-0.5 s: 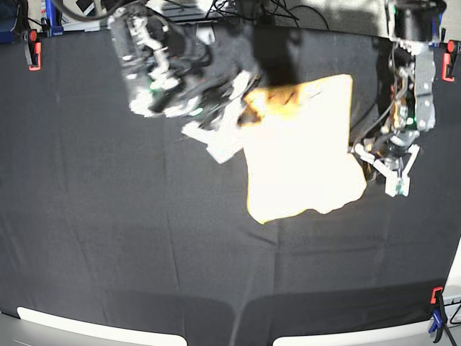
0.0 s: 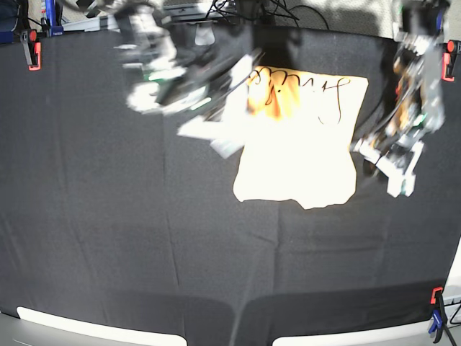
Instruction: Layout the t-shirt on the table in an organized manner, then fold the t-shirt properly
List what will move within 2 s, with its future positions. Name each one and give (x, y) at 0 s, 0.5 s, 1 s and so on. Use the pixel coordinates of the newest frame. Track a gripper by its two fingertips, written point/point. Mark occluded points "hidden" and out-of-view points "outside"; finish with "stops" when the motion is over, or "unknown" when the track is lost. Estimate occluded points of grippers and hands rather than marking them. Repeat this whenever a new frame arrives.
robot's left gripper: (369, 170)/(369, 170) (383, 102)/(383, 102) outside outside (318, 8)/(313, 9)
robot's right gripper: (259, 124)/(259, 124) (148, 95)/(147, 95) outside outside outside

